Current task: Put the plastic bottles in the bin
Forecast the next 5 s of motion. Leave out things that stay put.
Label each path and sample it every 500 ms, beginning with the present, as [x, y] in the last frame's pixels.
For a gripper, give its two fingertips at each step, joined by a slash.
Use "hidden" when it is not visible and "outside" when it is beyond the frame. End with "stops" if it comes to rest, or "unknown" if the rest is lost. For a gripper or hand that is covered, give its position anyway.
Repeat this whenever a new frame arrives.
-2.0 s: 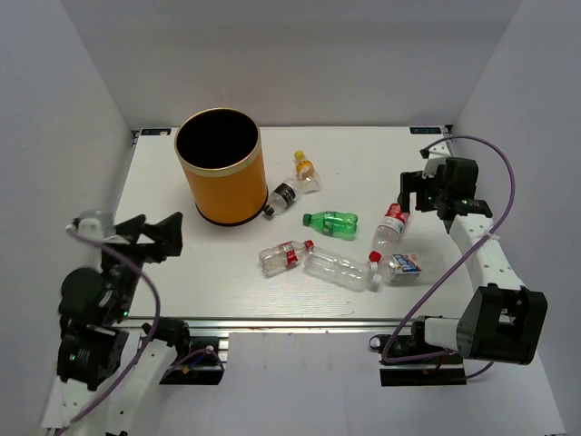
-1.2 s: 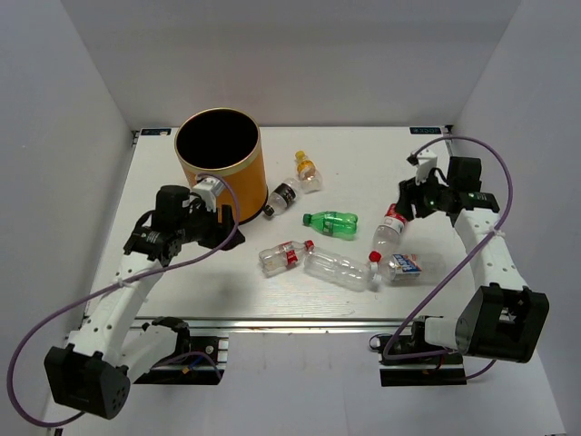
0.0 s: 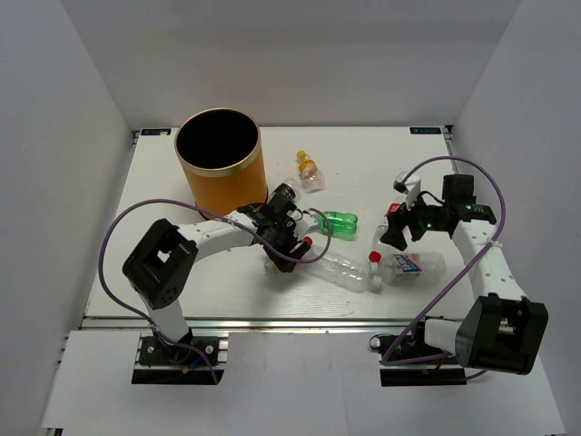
small clear bottle with red label: [287, 256] [298, 229] hidden [212, 115] hidden hidden hidden hidden hidden hidden hidden
large clear unlabeled bottle: [341, 269] [343, 266] [343, 266] [343, 266] [343, 266] [342, 268] [307, 151] [261, 112] [230, 109] [208, 147] [215, 162]
robot's left gripper: [280, 253]/[292, 270] [292, 229]/[304, 244] [257, 115]/[282, 122] [201, 134]/[223, 133] [192, 149]/[222, 147] [215, 165]/[245, 170] [227, 213]/[251, 223] [226, 235]/[249, 245] [224, 248]/[247, 256] [246, 225]/[268, 233] [305, 219]/[319, 240]
robot's right gripper: [381, 239]/[397, 220] [375, 257]/[383, 232] [361, 255]/[371, 232] [353, 255]/[366, 233] [335, 272]/[346, 250] [334, 280]/[342, 264] [298, 167]/[307, 144] [248, 121]/[260, 103] [217, 122]/[225, 104] [218, 119]/[231, 97] [403, 83]/[404, 83]

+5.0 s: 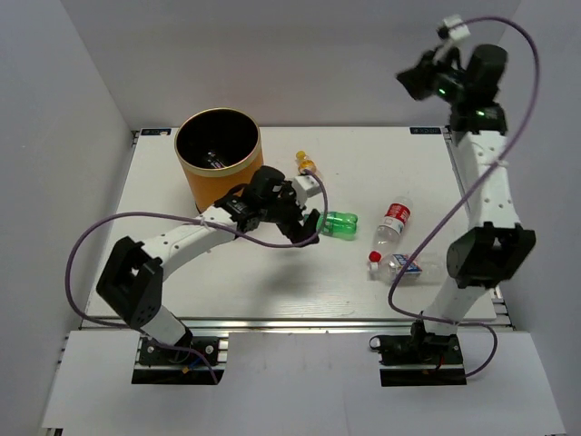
green bottle: [331, 223] [331, 223] [334, 223] [344, 157] [335, 88] hidden hidden hidden hidden hidden hidden
large clear bottle with red label: [390, 229] [390, 229] [390, 229] [390, 229] [390, 229] [390, 229] [391, 229] [383, 192] [320, 102] [256, 85] [231, 132]
robot's left gripper: [303, 219]/[318, 239] [326, 214]/[336, 239] [330, 212]/[339, 236] [337, 199]/[346, 215] [272, 83]/[295, 88] [217, 131]/[247, 130] [219, 128]/[252, 130] [241, 189]/[266, 204] [255, 239]/[276, 255] [255, 263]/[276, 281] [268, 243]/[290, 261]
robot's right gripper: [395, 75]/[397, 74] [399, 179]/[413, 168] [410, 199]/[426, 191] [407, 206]/[422, 206] [392, 215]/[414, 219] [393, 214]/[417, 220] [383, 224]/[407, 229] [380, 204]/[390, 205] [313, 92]/[320, 86] [235, 88]/[241, 79] [225, 100]/[238, 81]

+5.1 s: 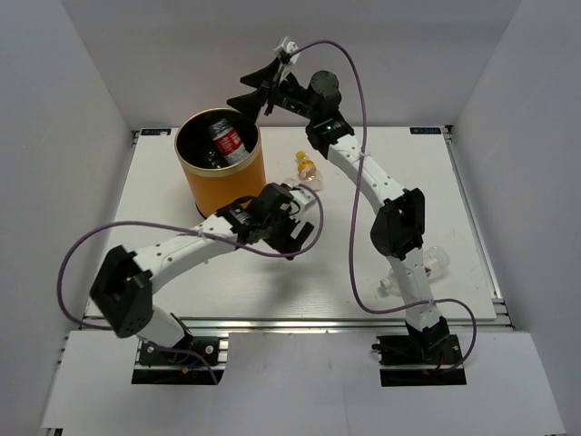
small bottle with black label: [282, 197] hidden hidden [288, 201] [288, 201] hidden hidden hidden hidden hidden [202, 157]
small bottle with yellow cap: [308, 173] [308, 173] [308, 173] [308, 173] [308, 173] hidden [308, 173] [308, 173] [308, 173] [311, 137] [265, 77]
robot's left gripper: [276, 232]/[298, 251] [291, 200]/[312, 219] [276, 190]/[297, 206] [272, 200]/[288, 211] [277, 210]/[291, 220] [286, 142]/[307, 151] [226, 120]/[248, 117] [193, 132]/[220, 124] [204, 139]/[235, 133] [205, 167]/[237, 170] [216, 210]/[244, 219]
robot's right gripper: [229, 97]/[242, 77] [406, 64]/[406, 64] [401, 159]/[414, 158] [396, 177]/[408, 174] [390, 181]/[399, 180] [363, 157]/[374, 154] [307, 159]/[324, 152] [297, 174]/[317, 166] [300, 184]/[318, 174] [305, 166]/[322, 157] [258, 89]/[271, 70]

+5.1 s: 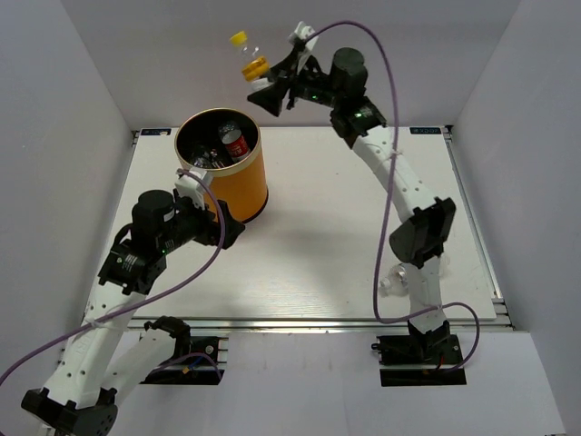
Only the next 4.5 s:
small bottle with yellow cap: [255, 66] [207, 140] [225, 160] [225, 160] [225, 160] [225, 160] [225, 160] [225, 160] hidden hidden
clear bottle with blue label: [414, 271] [414, 271] [414, 271] [414, 271] [416, 273] [412, 270] [385, 245] [278, 123] hidden [218, 150]
robot's left gripper: [217, 215]/[244, 225] [229, 223]/[252, 236] [290, 226]/[307, 241] [380, 235]/[394, 259] [413, 262]/[425, 288] [403, 273]/[415, 295] [369, 249]/[384, 266] [268, 144]/[295, 145] [196, 148]/[220, 142] [198, 138]/[231, 132]
robot's right gripper: [247, 96]/[258, 77] [206, 145]/[216, 125] [342, 82]/[342, 82] [426, 163]/[457, 162] [473, 156]/[504, 165] [464, 166]/[492, 174] [466, 181]/[468, 182] [452, 202]/[455, 203] [446, 205]/[452, 206] [426, 216]/[449, 213]

